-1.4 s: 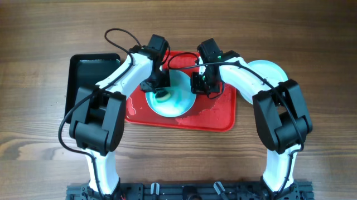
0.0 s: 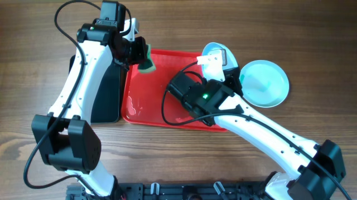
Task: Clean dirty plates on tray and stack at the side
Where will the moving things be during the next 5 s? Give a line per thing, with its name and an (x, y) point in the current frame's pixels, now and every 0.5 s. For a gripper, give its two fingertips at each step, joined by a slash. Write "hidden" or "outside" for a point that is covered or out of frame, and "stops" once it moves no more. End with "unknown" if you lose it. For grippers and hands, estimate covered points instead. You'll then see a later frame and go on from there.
green sponge: (147, 59) (147, 59) (147, 58) (151, 59) (153, 61) (139, 70) (121, 80) (103, 91) (103, 84) stops
light blue plate: (220, 66) (220, 68) (219, 69) (248, 72) (260, 79) (262, 82) (264, 82) stops
robot's left gripper: (144, 57)/(144, 57) (145, 55)/(145, 55) (145, 55)/(145, 55) (148, 56)/(148, 56) (152, 59)/(152, 59) (151, 60)/(151, 60) (109, 73)/(109, 73) (95, 81)/(104, 80) (79, 66)/(104, 62) (83, 65)/(107, 61) (81, 65)/(109, 60)
robot's right gripper: (237, 68)/(238, 68) (234, 79)/(234, 79) (240, 72)/(240, 72) (280, 78)/(280, 78) (284, 90)/(284, 90) (280, 88)/(292, 96) (241, 79)/(256, 83) (233, 88)/(246, 92) (232, 100)/(239, 101) (233, 96)/(234, 96) (230, 84)/(248, 84)

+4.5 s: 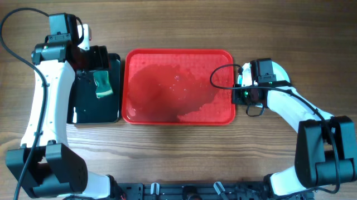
robot's left gripper: (83, 65)/(107, 61) (81, 65)/(109, 60) (81, 65)/(109, 60) (81, 65)/(109, 60) (81, 65)/(110, 61) (81, 65)/(110, 61) (81, 65)/(110, 61) (81, 65)/(109, 61) (74, 80)/(108, 79) (89, 101)/(120, 102) (95, 104)/(125, 106)
robot's right gripper: (233, 96)/(234, 96) (230, 84)/(248, 84) (244, 83)/(272, 86) (255, 77)/(288, 73) (245, 106)/(275, 100) (250, 101)/(283, 94) (246, 105)/(277, 99) stops

